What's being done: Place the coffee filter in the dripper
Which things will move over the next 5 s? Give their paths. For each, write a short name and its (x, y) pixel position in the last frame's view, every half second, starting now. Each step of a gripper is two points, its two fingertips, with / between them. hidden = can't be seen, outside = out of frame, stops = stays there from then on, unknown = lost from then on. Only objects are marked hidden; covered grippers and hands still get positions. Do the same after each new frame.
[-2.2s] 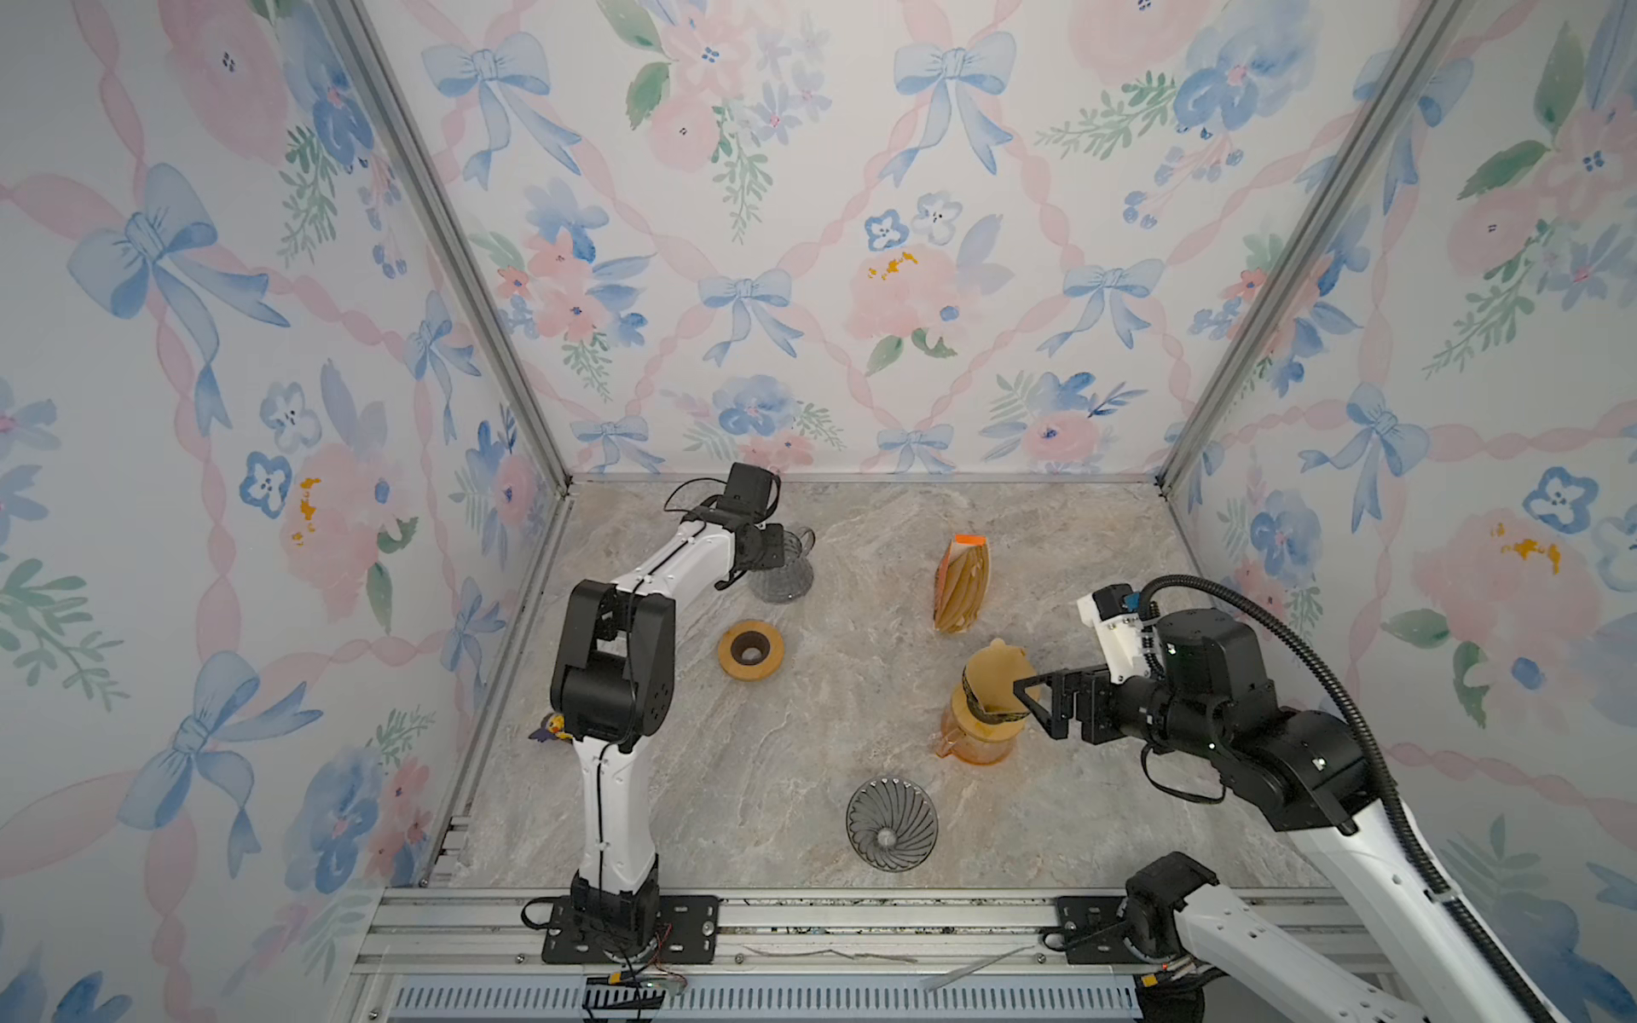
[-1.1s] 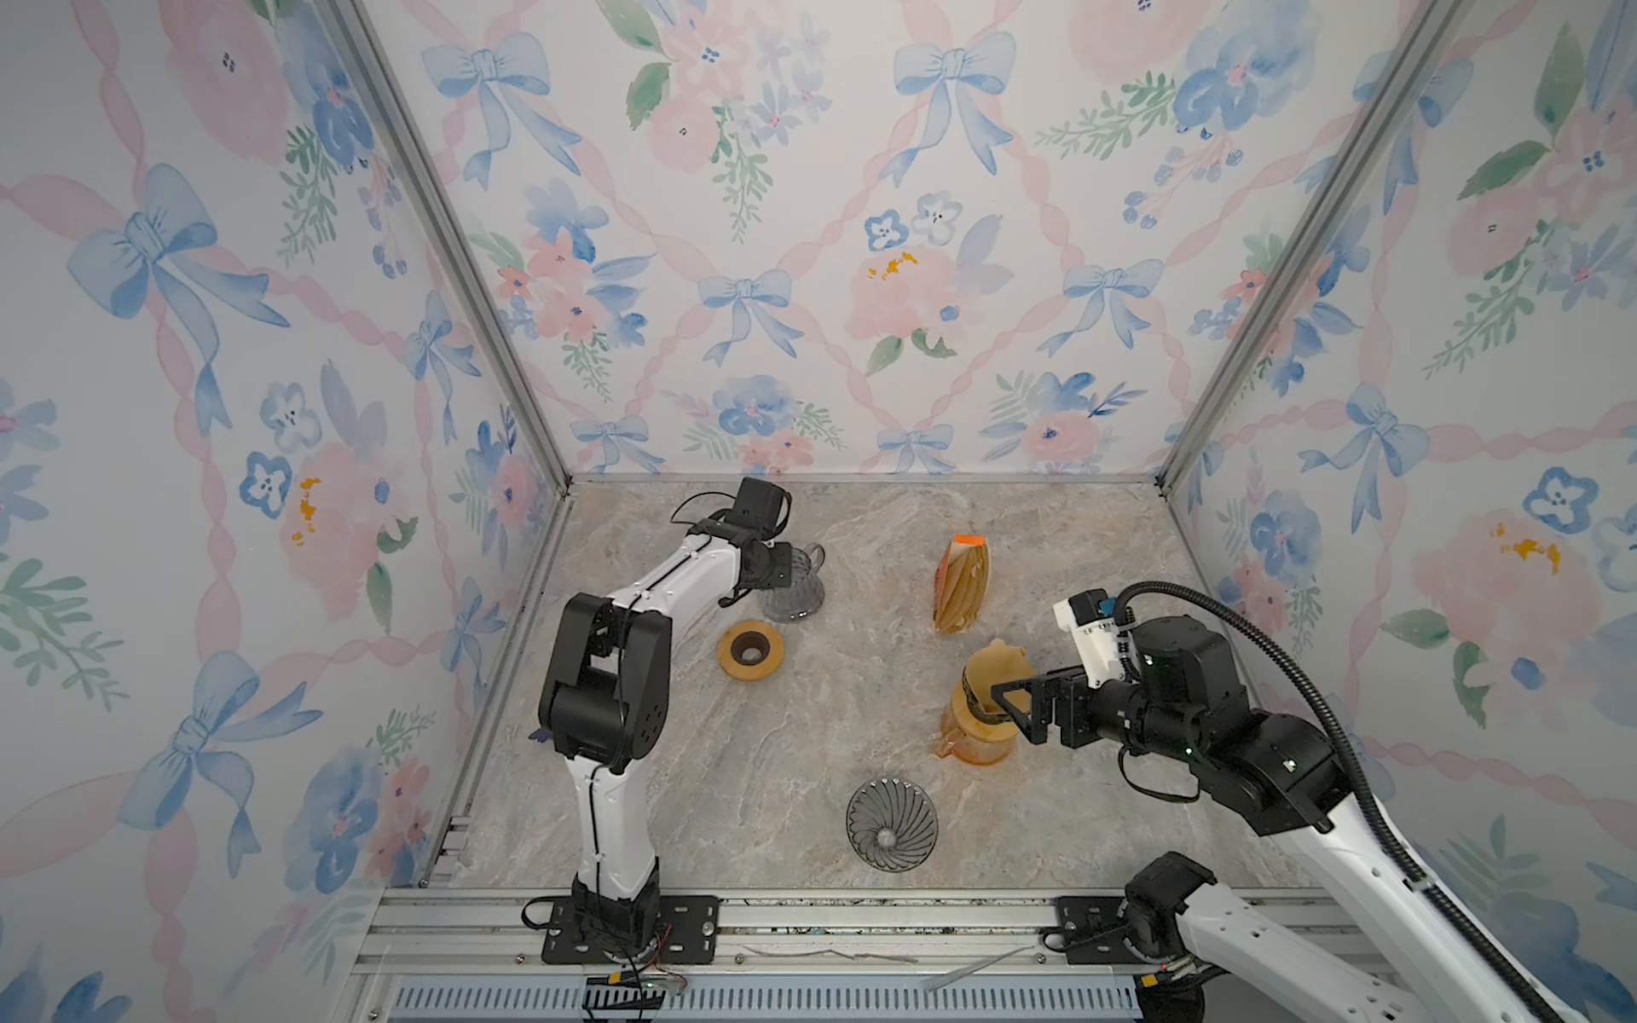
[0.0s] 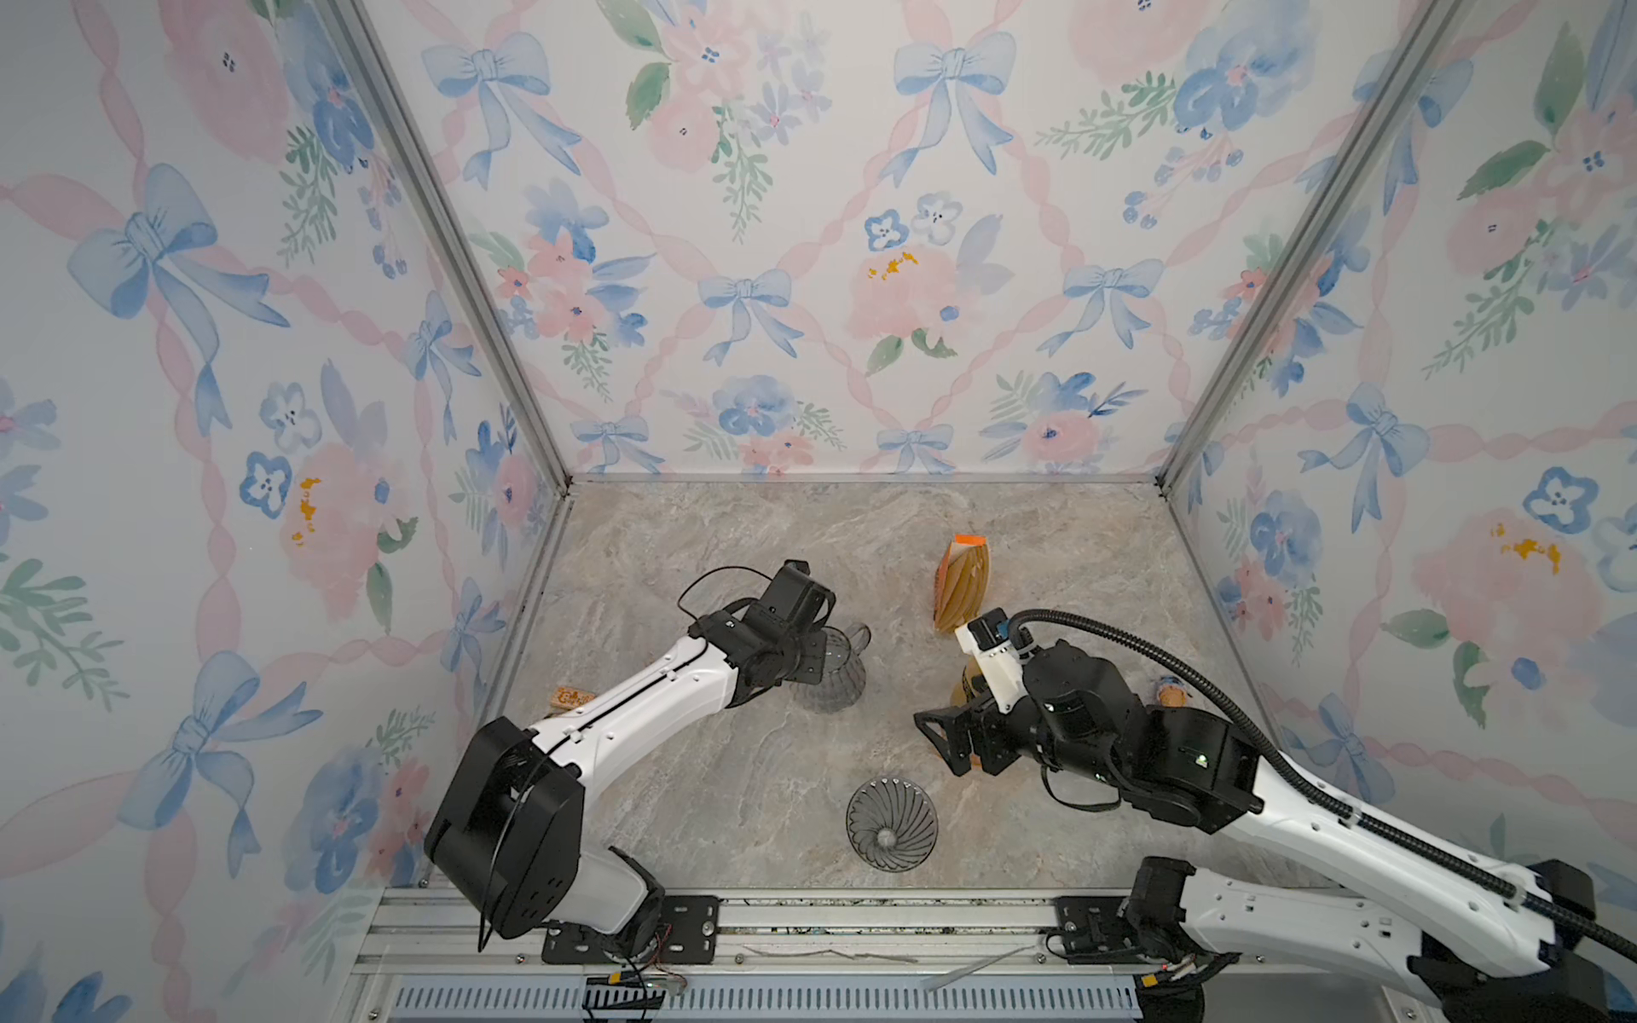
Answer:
grey glass carafe: (829, 668) (820, 684) (815, 698) (814, 710) stops
robot's left gripper: (799, 651)/(803, 652) (790, 672)/(796, 673) (785, 679)/(791, 680) (783, 695)/(790, 696) (786, 697)/(797, 699) (776, 678)/(806, 680) (708, 641)/(742, 635) (709, 632)/(744, 626) (709, 641)/(743, 636) (713, 650)/(744, 646) (719, 655)/(742, 652)
robot's right gripper: (916, 719)/(971, 683) (894, 740)/(949, 697) (883, 734)/(938, 694) (881, 736)/(937, 697) (886, 735)/(942, 697) (886, 733)/(943, 696) (884, 733)/(941, 696) stops

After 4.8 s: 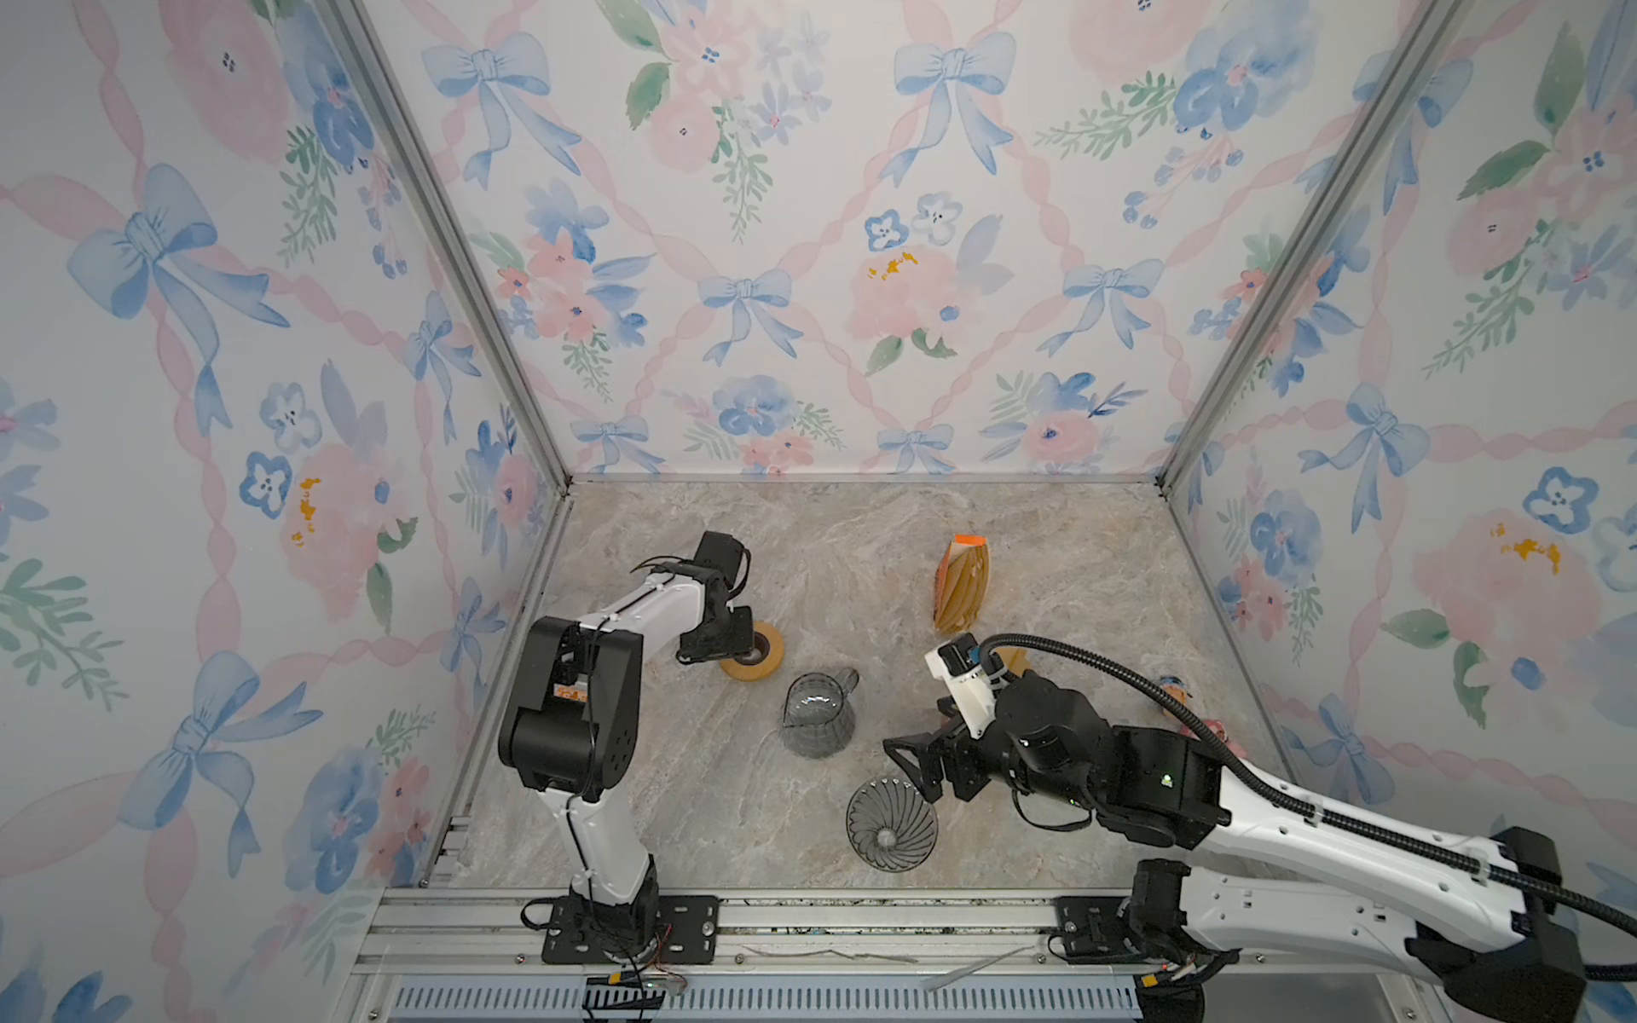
wooden ring holder: (749, 650) (749, 650) (746, 640) (756, 643) (784, 665) (812, 688) stops
robot's left gripper: (715, 654)/(743, 651) (721, 655)/(740, 652) (713, 637)/(733, 635) (730, 649)/(751, 649) (758, 662)/(779, 664) (784, 683)/(804, 687) (782, 687)/(802, 691) (782, 689)/(803, 693) (778, 689)/(805, 694) stops

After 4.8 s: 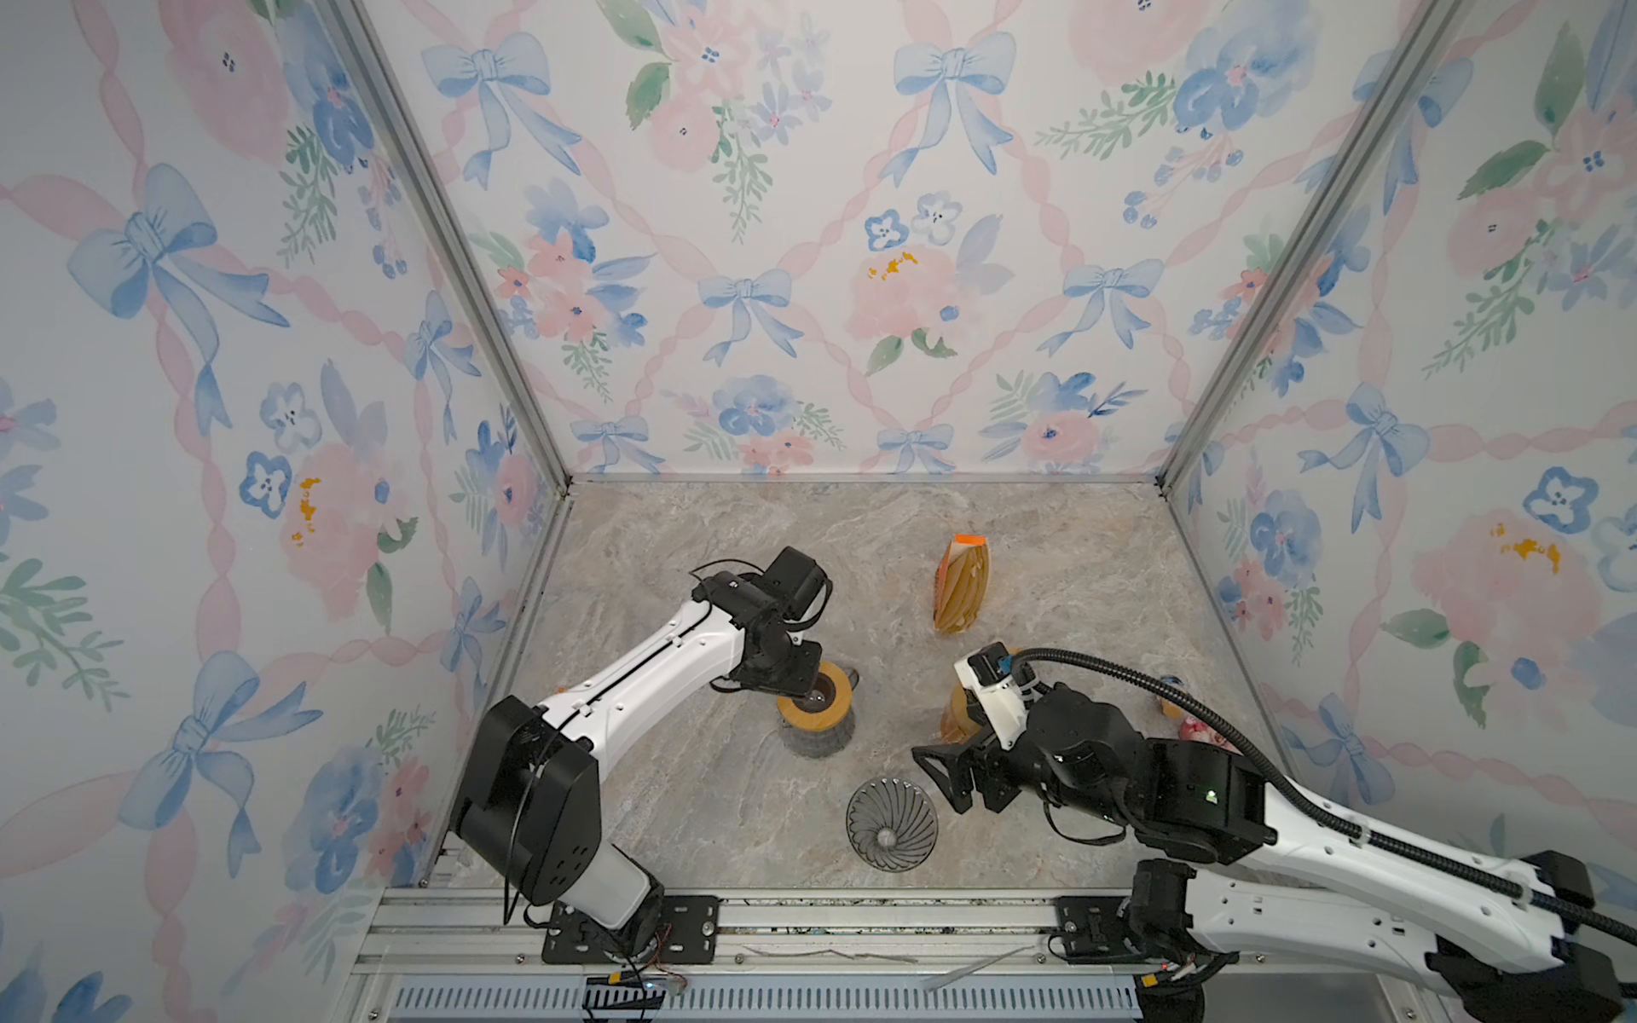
ribbed glass dripper: (890, 824) (890, 824) (890, 824) (890, 824) (890, 824) (890, 824) (892, 823) (900, 815) (894, 750) (853, 682) (818, 657)
robot's left gripper: (777, 683)/(809, 690) (771, 683)/(813, 689) (793, 770)/(833, 776) (826, 796)/(864, 798) (841, 811)/(870, 814) (856, 810)/(872, 812) (859, 814)/(869, 815) (863, 811)/(870, 811) (862, 752)/(868, 752) (811, 666)/(815, 665) (783, 660)/(787, 659)
robot's right gripper: (914, 754)/(967, 713) (914, 755)/(966, 714) (906, 796)/(958, 747) (901, 812)/(955, 764) (901, 809)/(956, 762) (902, 808)/(956, 761) (902, 808)/(956, 761) (909, 797)/(964, 751) (928, 773)/(985, 730) stops

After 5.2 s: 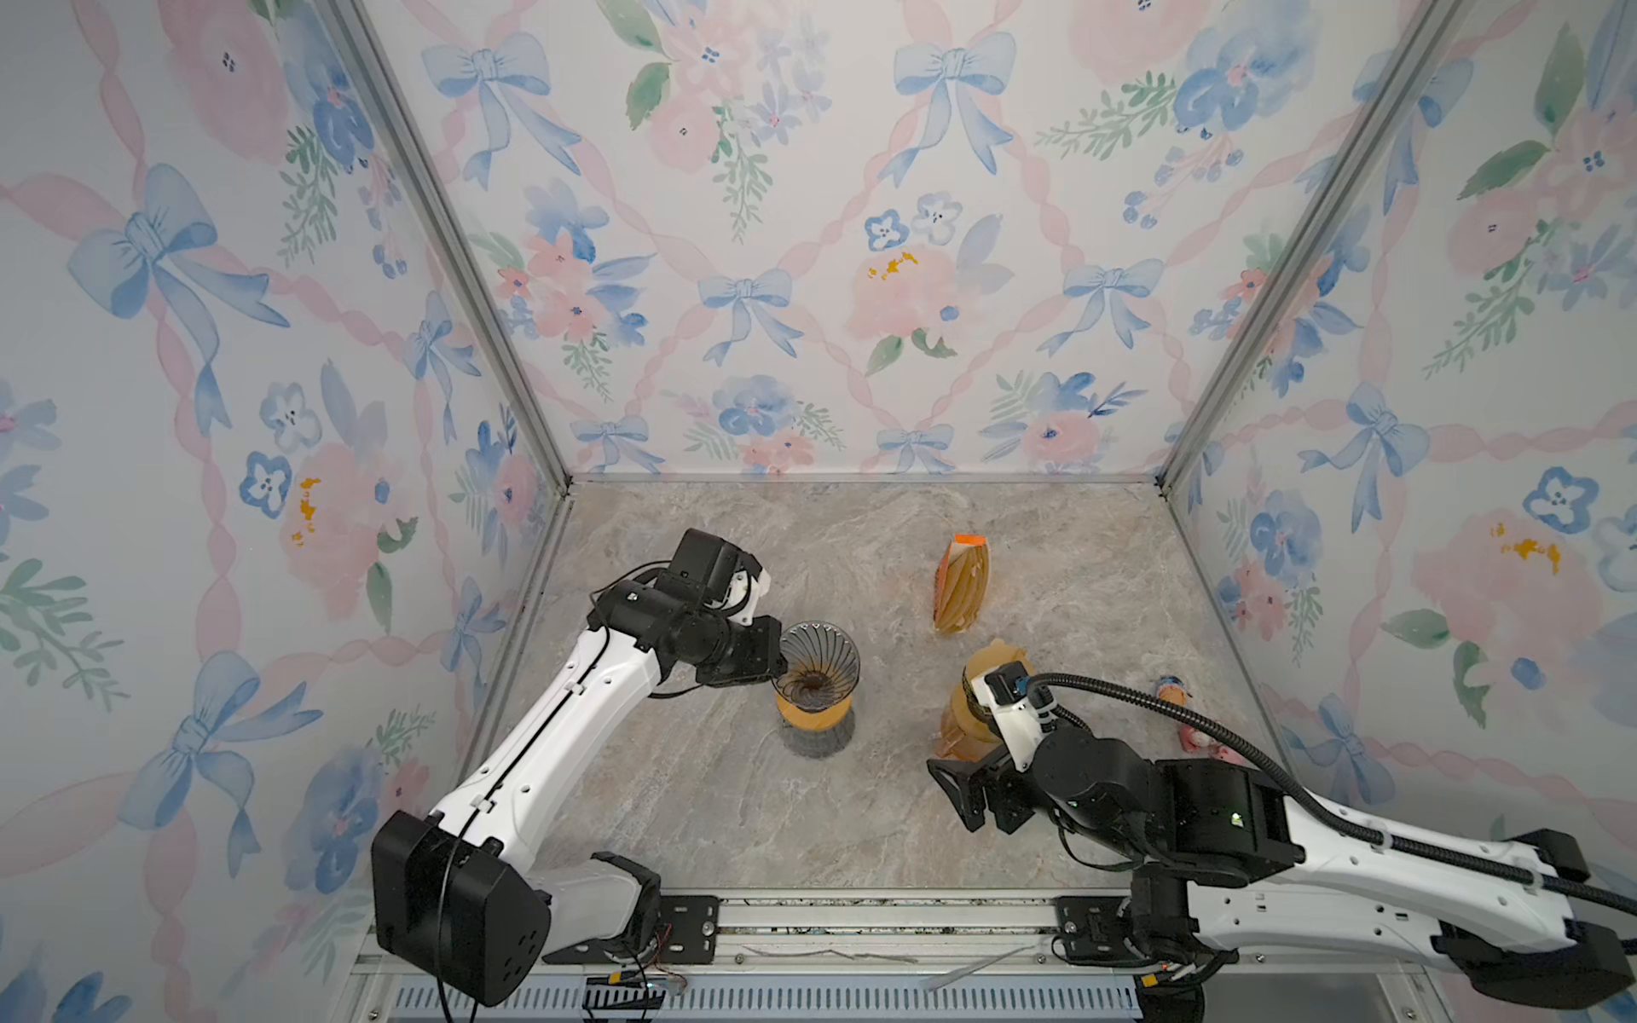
robot's left gripper: (783, 669)/(787, 668) (783, 674)/(787, 674) (782, 678)/(787, 677) (782, 680)/(789, 678) (774, 680)/(798, 676) (755, 649)/(785, 648) (771, 623)/(826, 639) (781, 614)/(834, 637) stops
robot's right gripper: (930, 764)/(988, 723) (932, 763)/(990, 723) (932, 763)/(990, 724) (932, 763)/(990, 724) (933, 762)/(991, 723) (949, 716)/(1015, 689) (988, 630)/(1036, 628) (981, 597)/(1011, 598) (979, 562)/(1000, 564) (960, 561)/(979, 565) (957, 564)/(972, 567)

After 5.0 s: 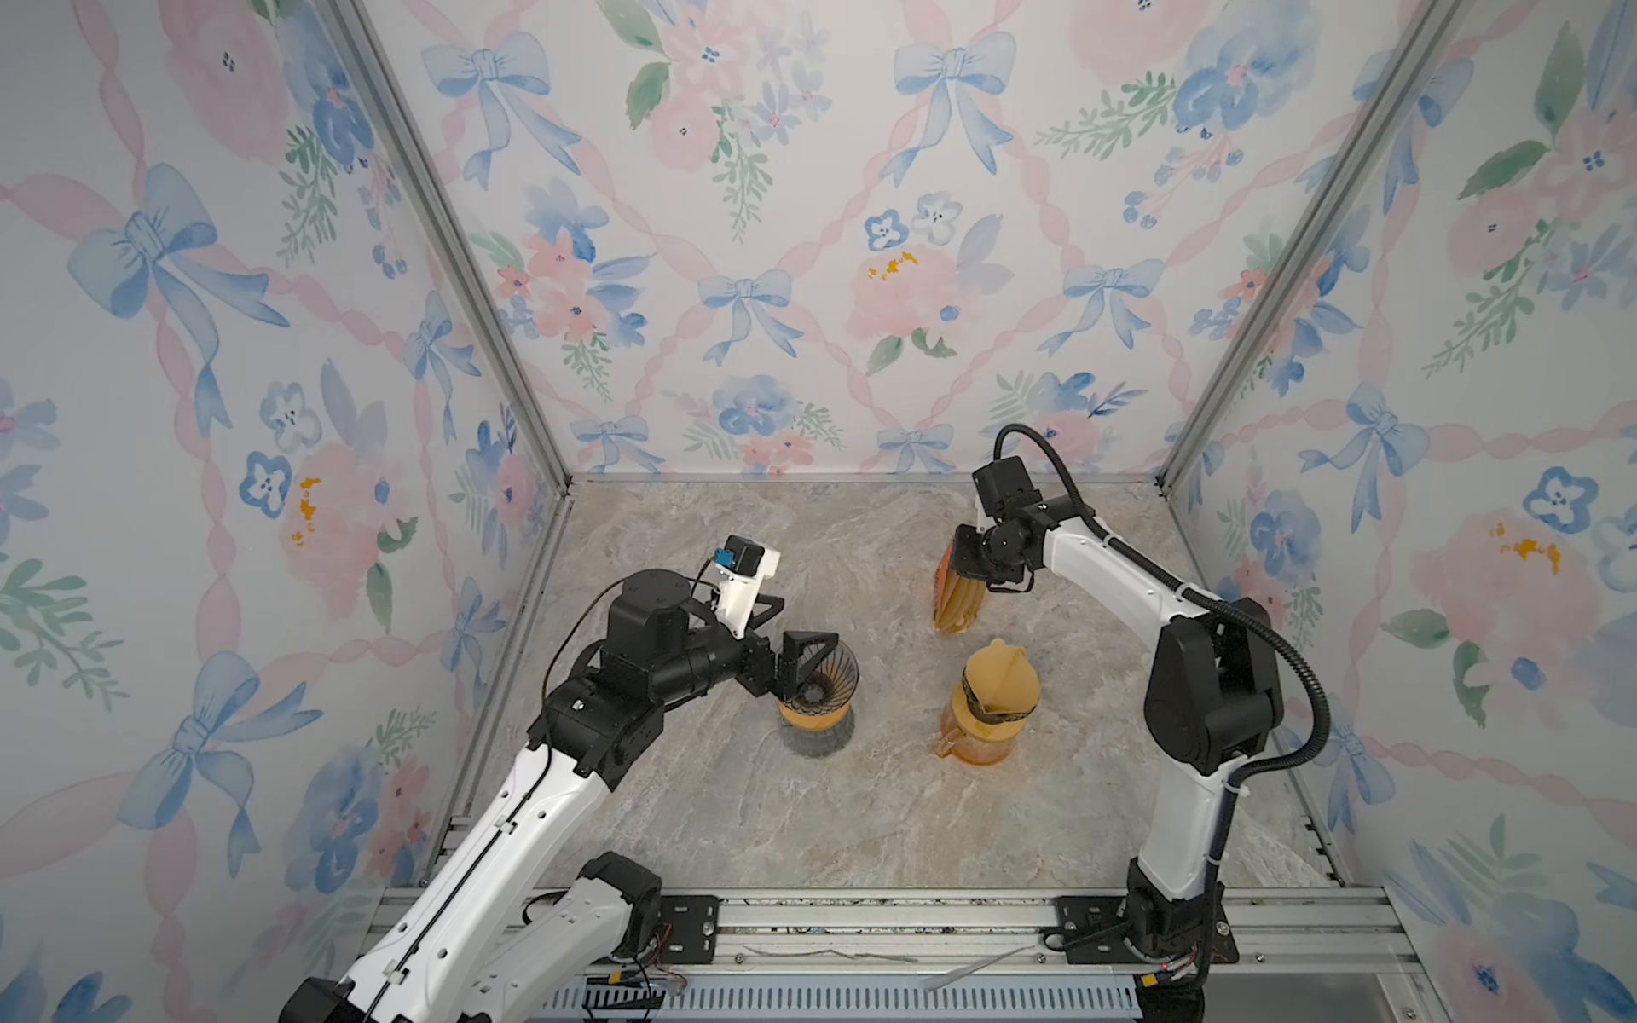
brown paper coffee filter: (964, 588) (964, 588) (964, 588) (970, 588) (970, 587) (968, 569) (939, 575) (892, 603) (855, 641) (825, 664) (806, 678)
robot's left gripper: (785, 605)/(836, 639) (780, 604)/(831, 637) (782, 606)/(832, 639) (782, 608)/(832, 641) (782, 608)/(832, 640) (776, 606)/(827, 637) (769, 604)/(822, 635) (750, 609)/(806, 642) (742, 638)/(797, 671) stops
robot's right gripper: (957, 564)/(972, 567) (960, 563)/(969, 565) (962, 562)/(964, 562) (971, 557)/(973, 558) (972, 559)/(974, 560) (975, 544)/(977, 544) (922, 505)/(924, 505) (873, 558)/(876, 556) (851, 625)/(853, 623) (815, 655)/(821, 649) (797, 660)/(818, 641)

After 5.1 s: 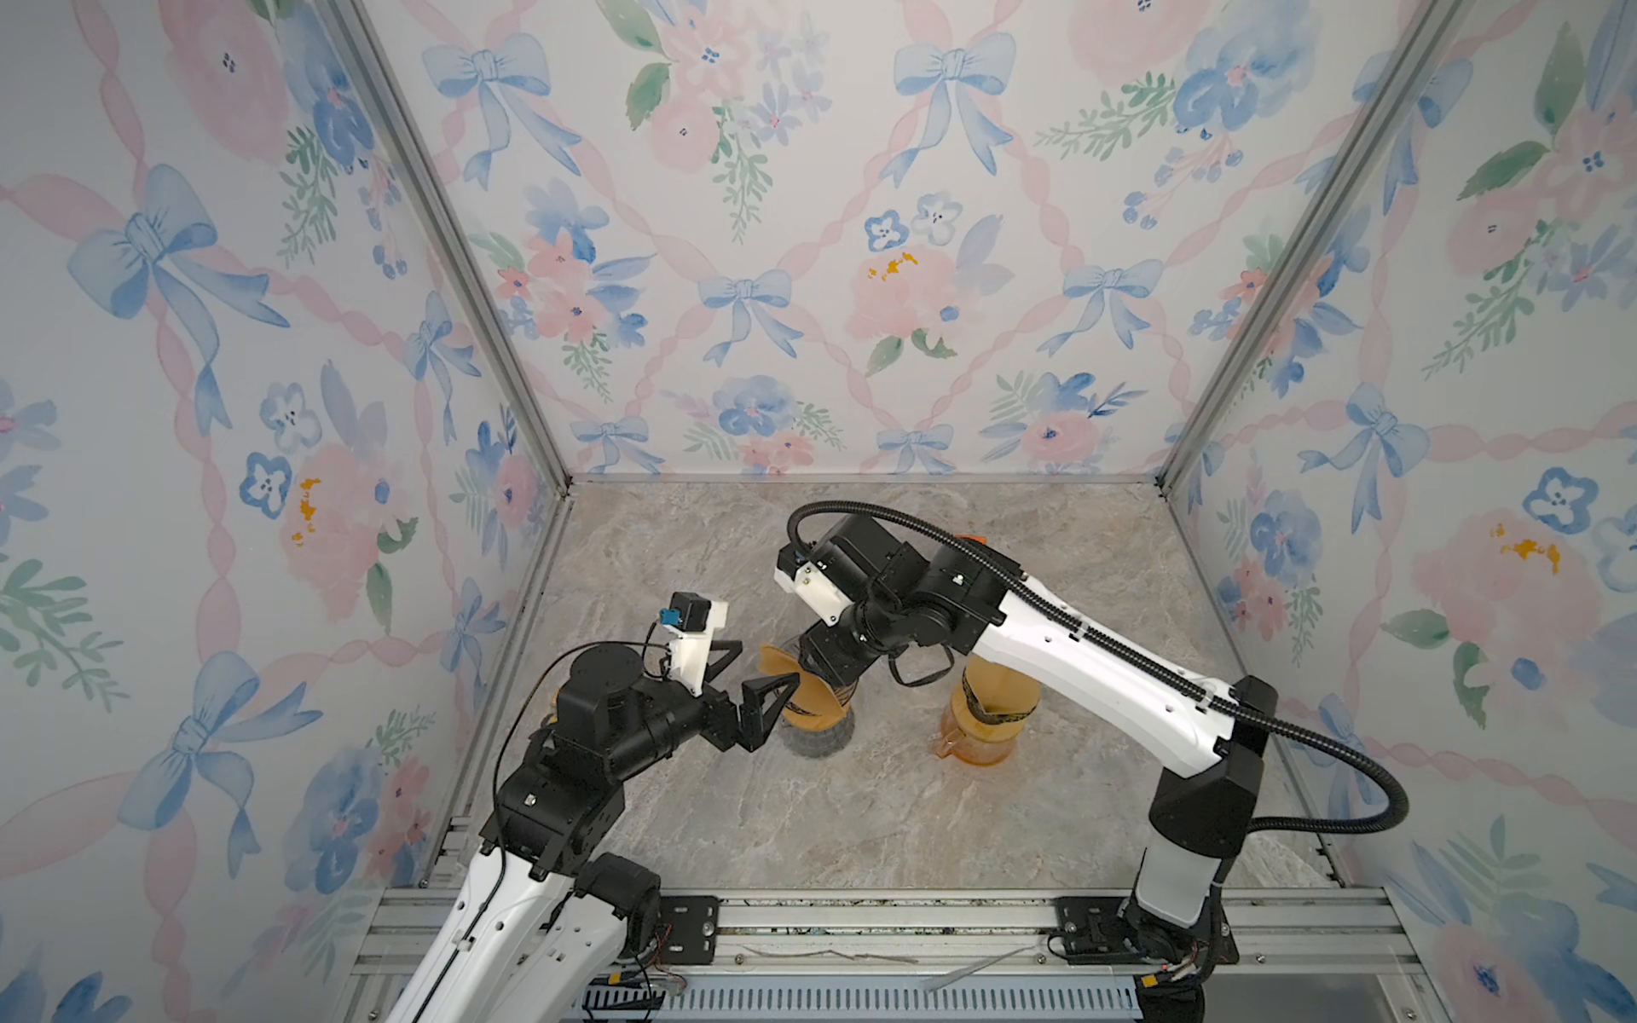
robot's left gripper: (743, 647)/(797, 677) (745, 647)/(799, 676) (749, 653)/(804, 670) (779, 656)/(840, 669) (791, 662)/(855, 671) (810, 645)/(874, 653) (812, 654)/(876, 664) (809, 669)/(872, 680) (818, 674)/(882, 684) stops
robot's right gripper: (801, 665)/(826, 643) (853, 688)/(892, 658) (913, 723)/(968, 684) (951, 730)/(1006, 691) (967, 732)/(1024, 696) stops

